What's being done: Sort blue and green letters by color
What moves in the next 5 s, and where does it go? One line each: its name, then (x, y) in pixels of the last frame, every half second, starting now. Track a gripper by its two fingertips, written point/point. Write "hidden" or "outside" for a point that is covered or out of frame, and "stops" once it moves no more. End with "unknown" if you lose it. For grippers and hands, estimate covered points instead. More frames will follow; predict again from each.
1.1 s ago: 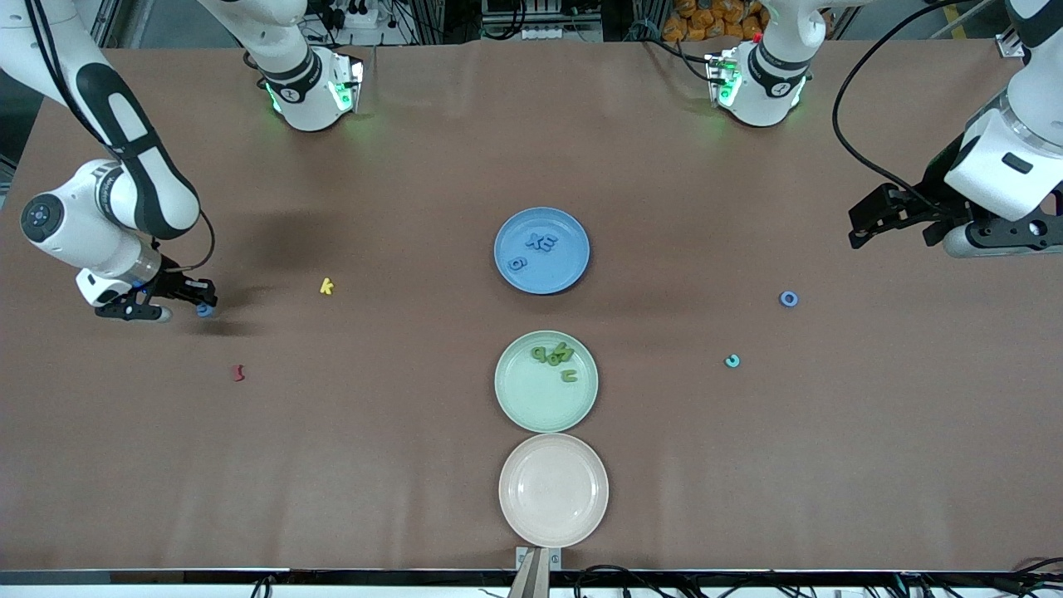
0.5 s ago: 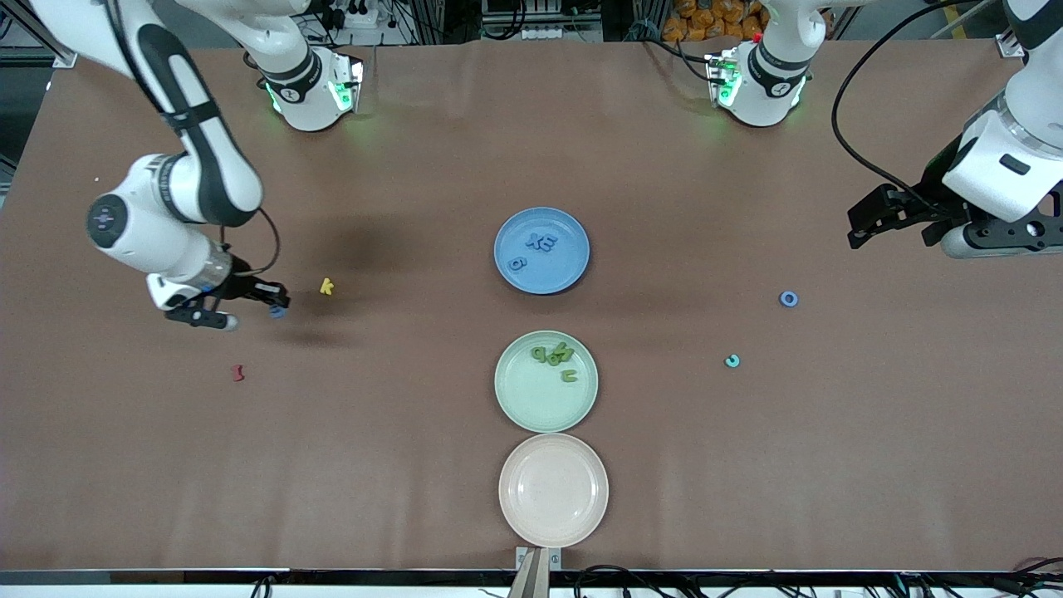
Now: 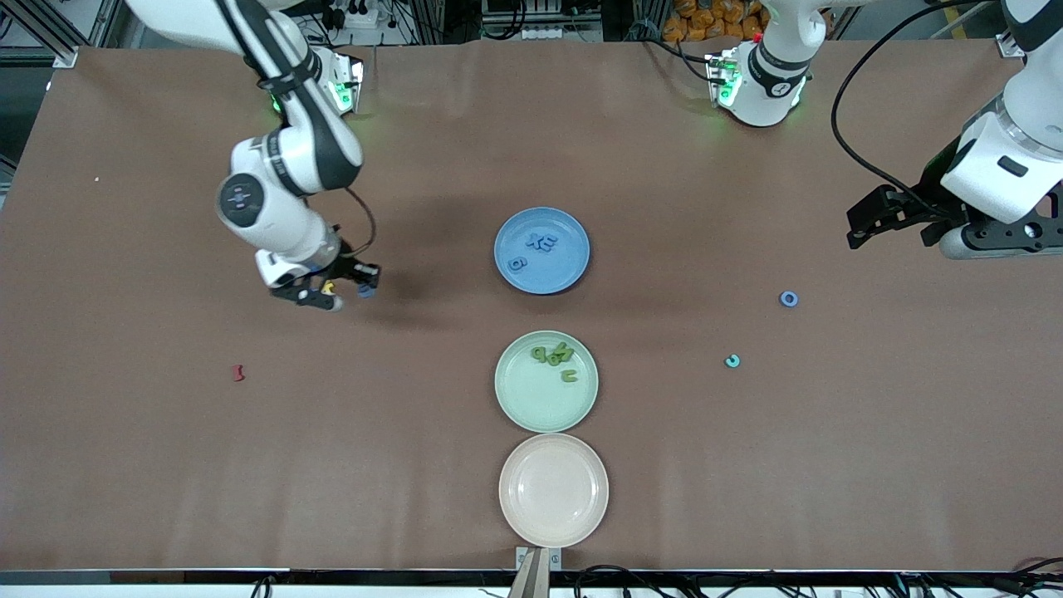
small blue letter: (365, 289) (463, 258) (525, 248) (542, 252) stops
robot's right gripper: (365, 278)/(378, 281) (453, 251)/(467, 252) (518, 242)/(532, 244) (529, 245)/(550, 252) (467, 273)/(507, 287) (339, 329)/(382, 339) (191, 358)/(241, 361) (118, 311)/(176, 310) (73, 251)/(139, 251) stops

